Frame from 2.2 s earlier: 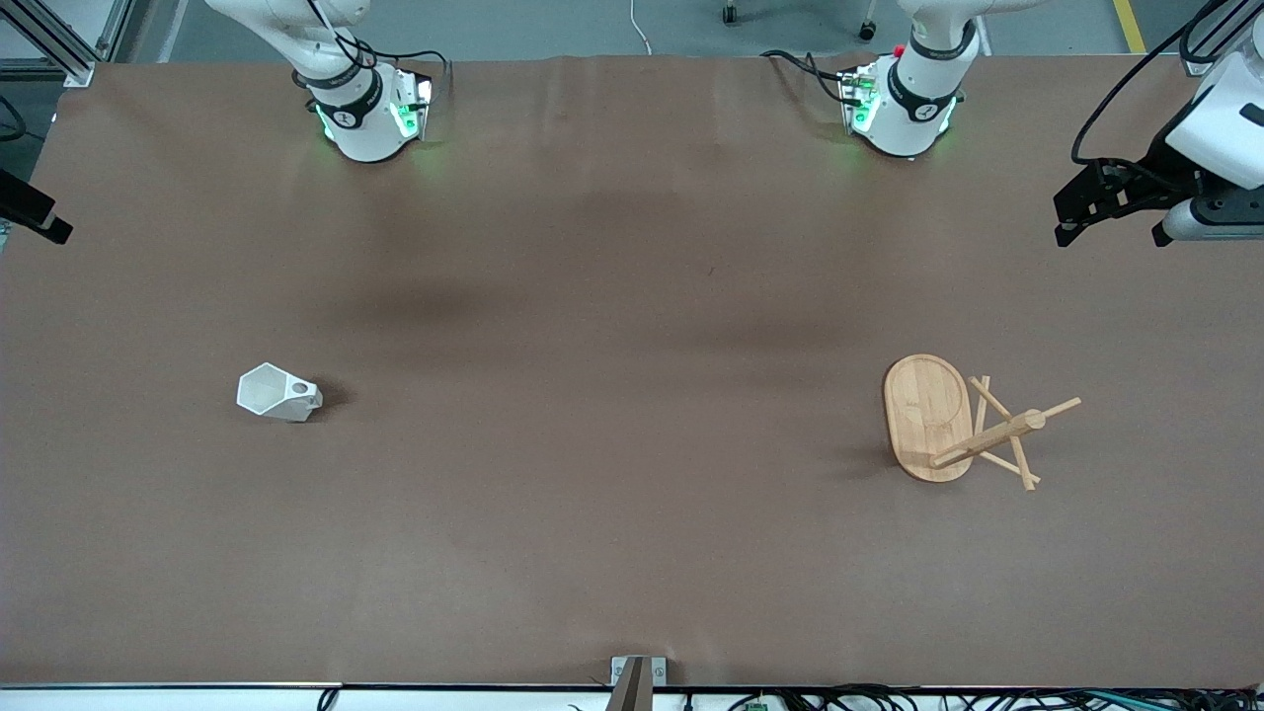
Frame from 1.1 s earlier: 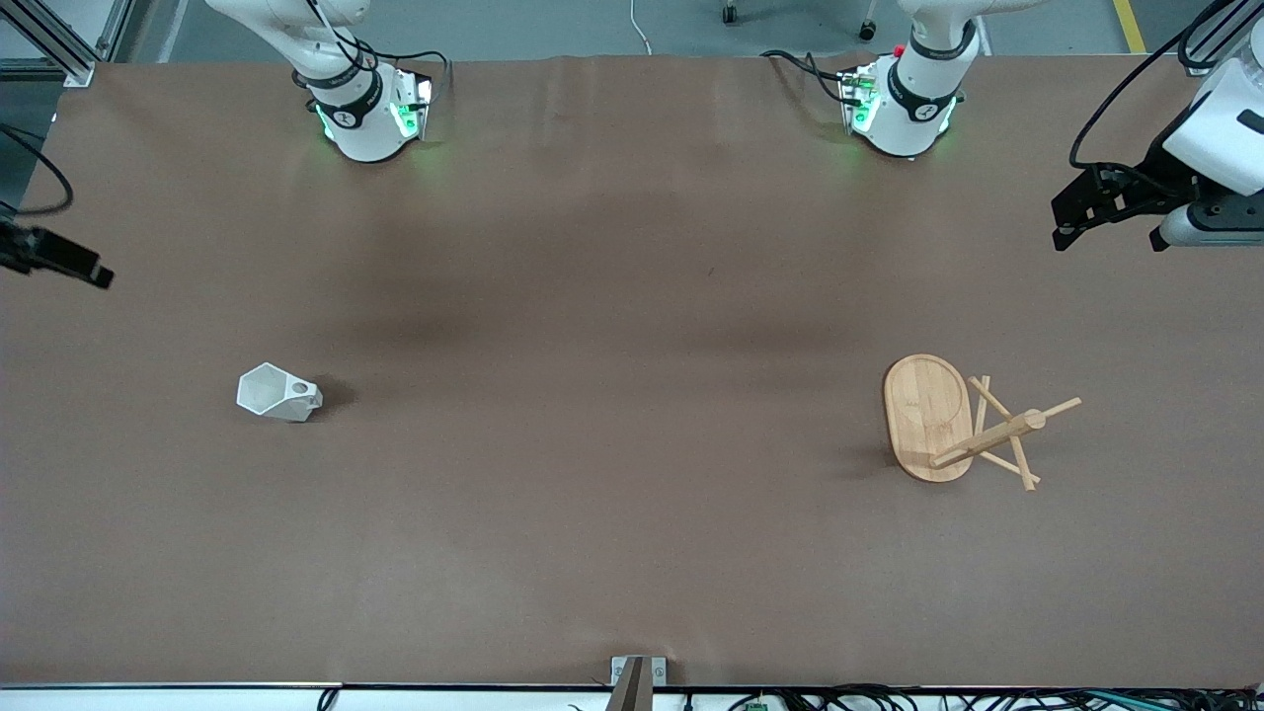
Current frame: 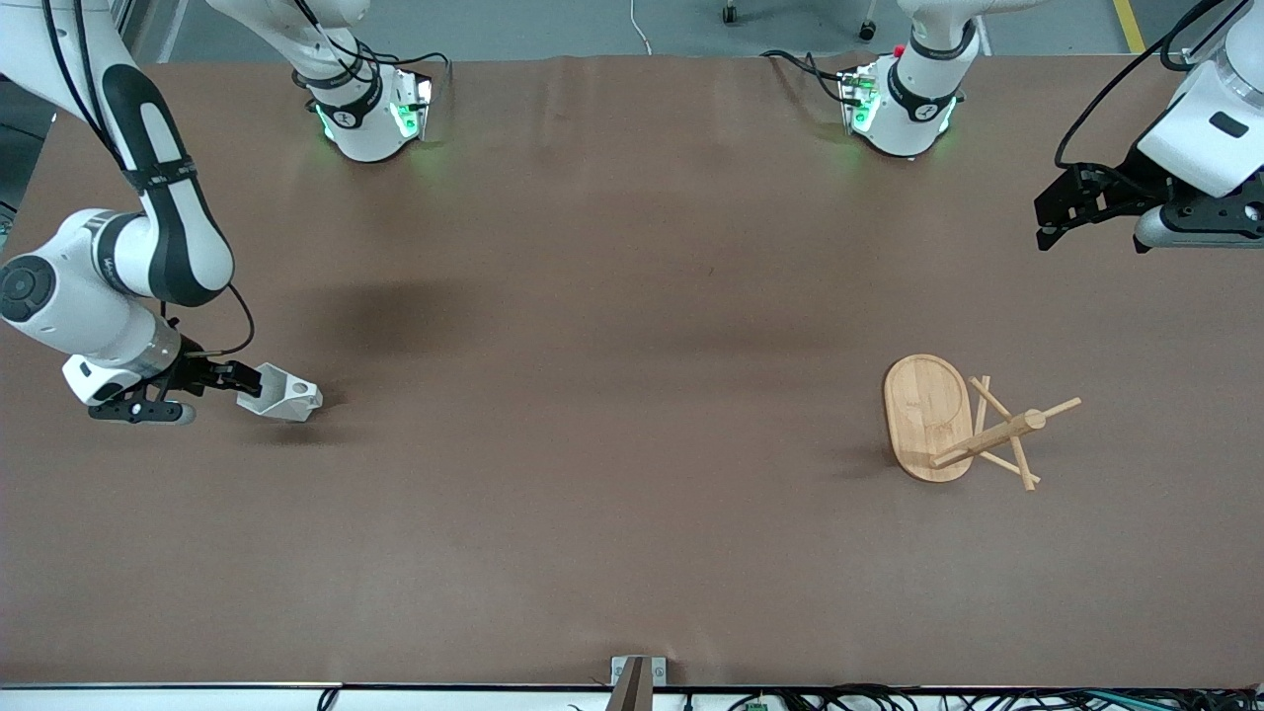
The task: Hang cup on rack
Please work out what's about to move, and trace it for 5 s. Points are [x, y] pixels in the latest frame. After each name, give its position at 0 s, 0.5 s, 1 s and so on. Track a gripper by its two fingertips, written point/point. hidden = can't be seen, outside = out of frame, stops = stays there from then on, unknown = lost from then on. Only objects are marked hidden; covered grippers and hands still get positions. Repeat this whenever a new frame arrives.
white faceted cup: [278, 393] [278, 393] [278, 393] [272, 396] [311, 389] [422, 362] [534, 323] [588, 293] [618, 272] [626, 265] [626, 265]
robot's left gripper: [1044, 244]/[1134, 246] [1045, 244]/[1134, 246] [1047, 243]/[1137, 245] [1051, 239]/[1142, 241] [1037, 231]/[1131, 236] [935, 190]/[1022, 223] [799, 118]/[863, 179] [701, 132]/[740, 205] [664, 154]/[689, 227] [645, 182]/[662, 252] [651, 203]/[668, 271]
robot's right gripper: [199, 388]/[252, 390] [219, 391]/[265, 392] [238, 395]/[257, 396] [248, 397]/[250, 397] [256, 389]/[258, 389] [416, 369]/[417, 369] [529, 327]/[530, 327] [584, 300]/[584, 300] [610, 276]/[611, 275] stops

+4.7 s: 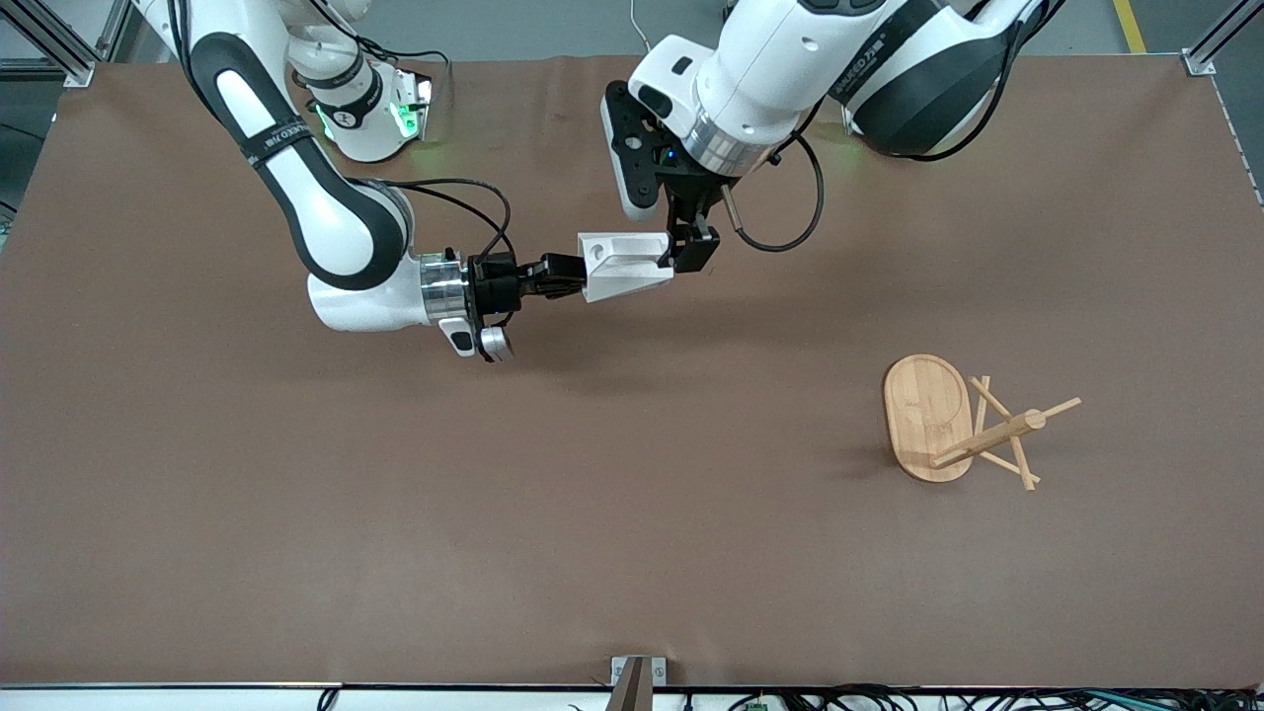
white faceted cup: [626, 265] [626, 265] [628, 263] [632, 261] [632, 261] [632, 260] [633, 259] [635, 259] [648, 260] [696, 284] [749, 307]
robot's left gripper: [647, 191]/[664, 261] [650, 207]/[667, 275] [642, 210]/[656, 277] [646, 218]/[659, 285] [649, 222]/[661, 283] [652, 231]/[661, 280] [651, 231]/[661, 279] [652, 232]/[666, 280] [661, 210]/[693, 253] [692, 227]/[739, 259] [736, 259]/[786, 286]
robot's right gripper: [617, 271]/[617, 270] [616, 271]/[617, 271] [621, 269]/[622, 268] [624, 267]/[625, 266] [625, 267]/[625, 266] [626, 266]/[626, 265] [620, 272]/[625, 259] [573, 278]/[581, 257] [413, 295]/[437, 280] [223, 316]/[278, 318] [47, 273]/[124, 283]

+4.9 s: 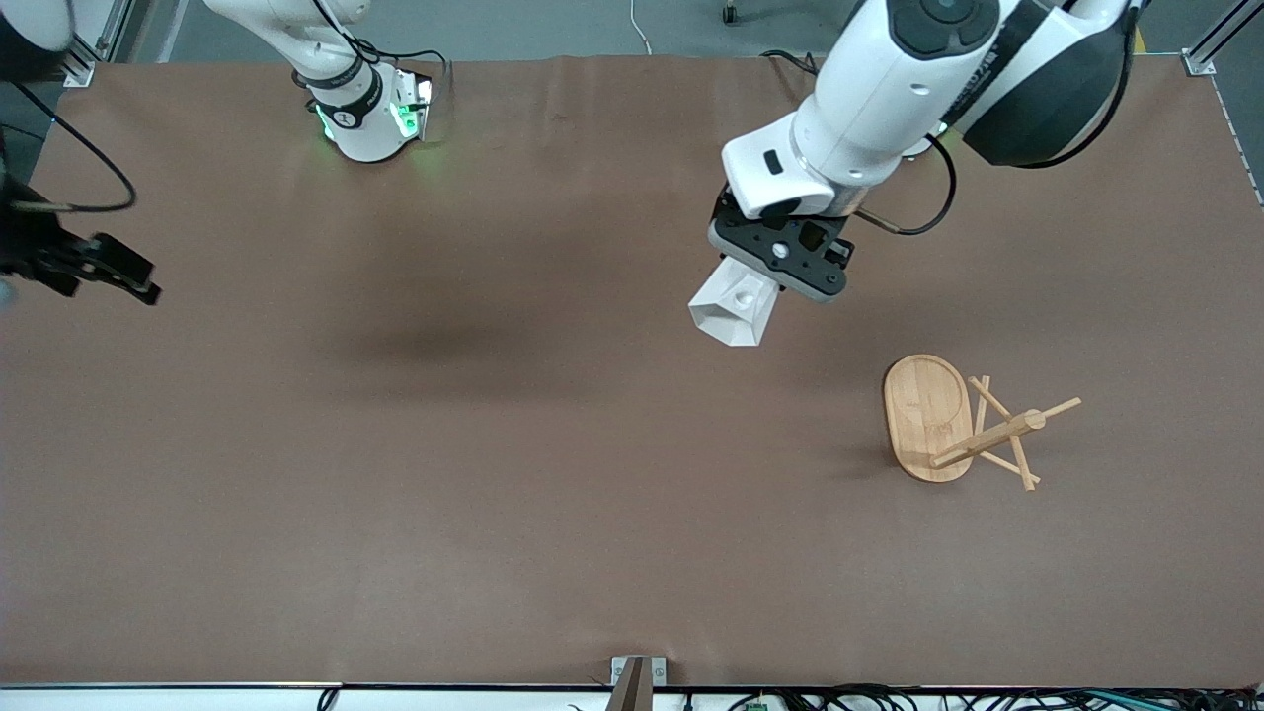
white faceted cup: [735, 302] [803, 328] [854, 343] [899, 356] [908, 365] [914, 370] [928, 373] [943, 378] [955, 387] [963, 401] [967, 409]
robot's left gripper: [728, 254]/[778, 282] [788, 281]/[842, 302] [840, 301]/[890, 319] [899, 315]/[947, 335] [897, 333]/[942, 352] [910, 333]/[954, 353] [922, 333]/[965, 355] [933, 336]/[975, 358] [946, 346]/[987, 367] [956, 358]/[997, 381] [961, 370]/[1017, 400]
robot's right gripper: [78, 289]/[152, 296] outside/[67, 238] outside/[75, 246] outside/[69, 246] outside/[59, 258] stops

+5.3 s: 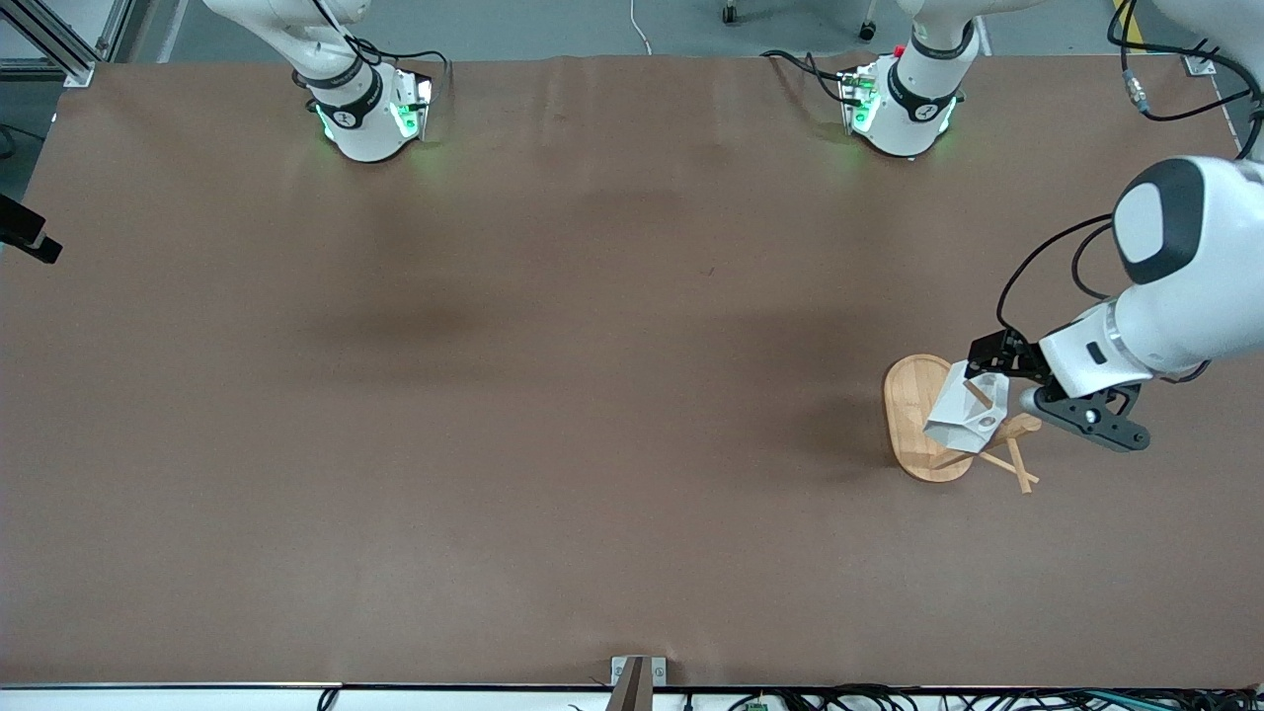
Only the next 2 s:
robot's left gripper: [971, 374]/[1032, 401] [1013, 354]/[1087, 377] [1053, 313]/[1139, 337] [1078, 261]/[1173, 280] [1051, 215]/[1137, 216]

